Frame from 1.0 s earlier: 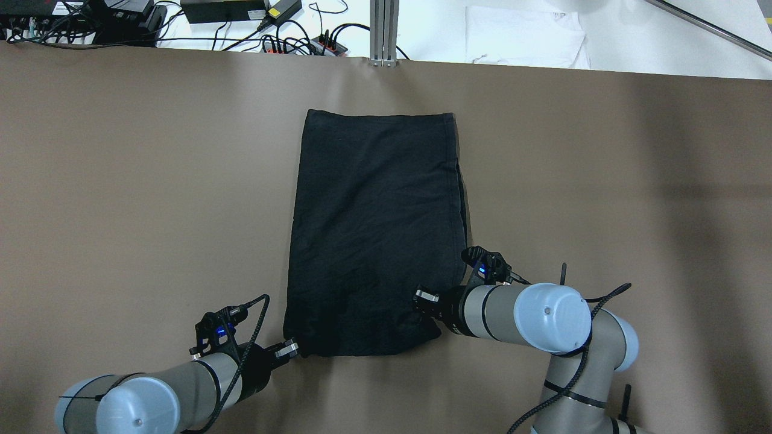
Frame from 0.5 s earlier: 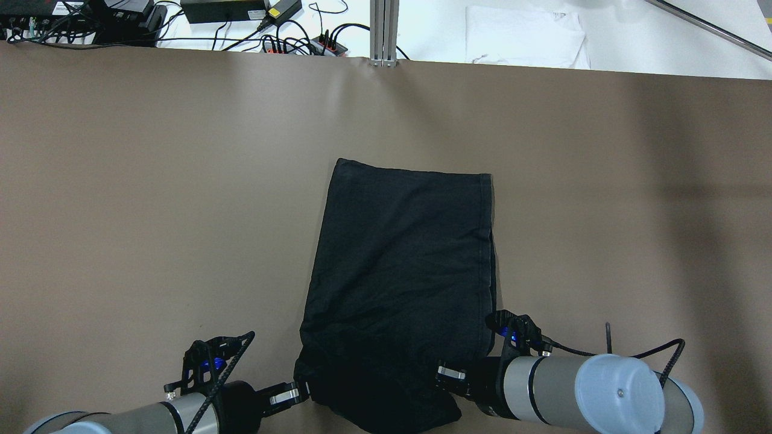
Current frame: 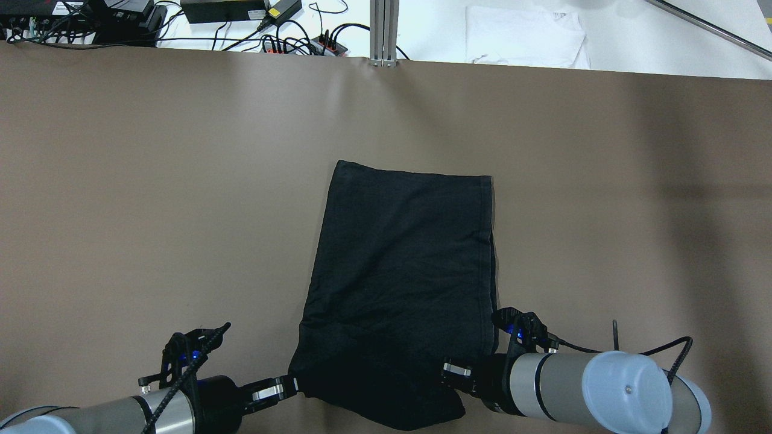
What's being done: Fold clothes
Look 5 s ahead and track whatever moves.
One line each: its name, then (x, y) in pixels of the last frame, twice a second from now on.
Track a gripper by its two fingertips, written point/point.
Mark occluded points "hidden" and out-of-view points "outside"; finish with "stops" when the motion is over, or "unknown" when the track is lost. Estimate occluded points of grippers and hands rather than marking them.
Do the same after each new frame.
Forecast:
black garment: (401, 297) (404, 262) (404, 243) (400, 229) (399, 223) (407, 216) stops
robot's left gripper: (303, 366)/(304, 365) (303, 293)/(304, 292) (317, 219)/(318, 218) (330, 172)/(331, 171) (330, 160)/(331, 159) (337, 156)/(339, 155) (320, 153)/(342, 137) (255, 135)/(290, 112) (204, 136)/(239, 117) stops
robot's right gripper: (439, 365)/(444, 367) (453, 308)/(458, 311) (426, 248)/(431, 251) (434, 222)/(439, 225) (436, 210)/(440, 213) (442, 200)/(447, 204) (436, 186)/(457, 201) (393, 199)/(430, 222) (382, 217)/(421, 230) (402, 191)/(440, 200) (447, 150)/(485, 156)

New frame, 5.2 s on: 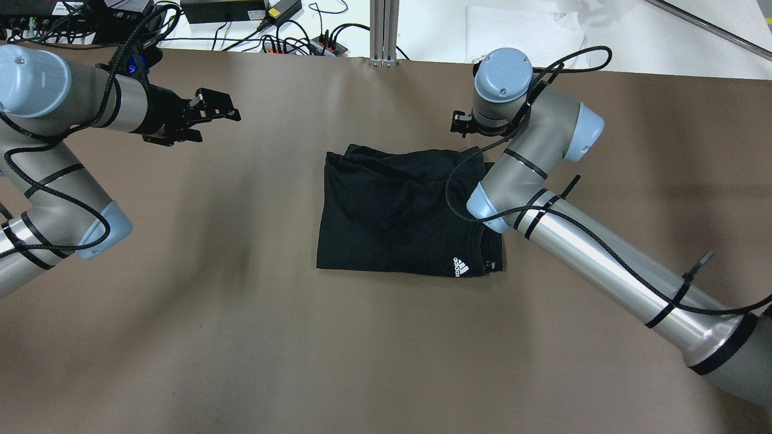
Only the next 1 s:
robot's left gripper: (204, 136)/(239, 117) (153, 102)/(191, 87) outside/(33, 51)
robot's right gripper: (467, 134)/(505, 138) (501, 106)/(542, 101) (650, 109)/(692, 89)

